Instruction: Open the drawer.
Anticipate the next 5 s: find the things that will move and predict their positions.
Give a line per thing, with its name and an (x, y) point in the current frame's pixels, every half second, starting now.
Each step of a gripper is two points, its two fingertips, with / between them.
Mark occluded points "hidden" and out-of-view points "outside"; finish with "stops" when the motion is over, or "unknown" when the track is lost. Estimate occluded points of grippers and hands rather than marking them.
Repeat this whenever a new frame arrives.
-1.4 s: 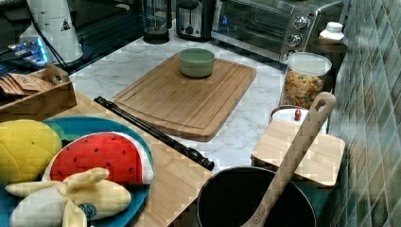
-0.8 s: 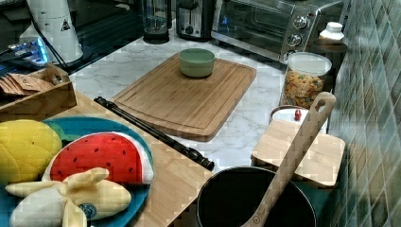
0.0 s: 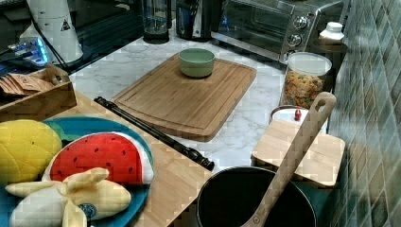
wooden drawer with black handle: (100, 171) (100, 171) (100, 171) (100, 171) (100, 171) (101, 170) (103, 169) (121, 157) (147, 138) (165, 126) (175, 119)
black robot gripper: outside outside outside (131, 111)/(172, 104) (131, 125)/(167, 129) (135, 132)/(172, 137) (141, 135)/(185, 135) (162, 128)/(199, 124) (187, 113)/(221, 112) (203, 103)/(236, 105) (212, 98)/(244, 100)

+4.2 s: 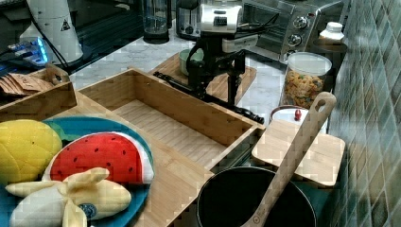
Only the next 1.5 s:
wooden drawer with black handle: (159, 130) (169, 123) (175, 119) (175, 119)
black robot gripper: (197, 106)/(231, 108) (207, 101)/(239, 103) (213, 98)/(245, 101) (213, 98)/(245, 101)

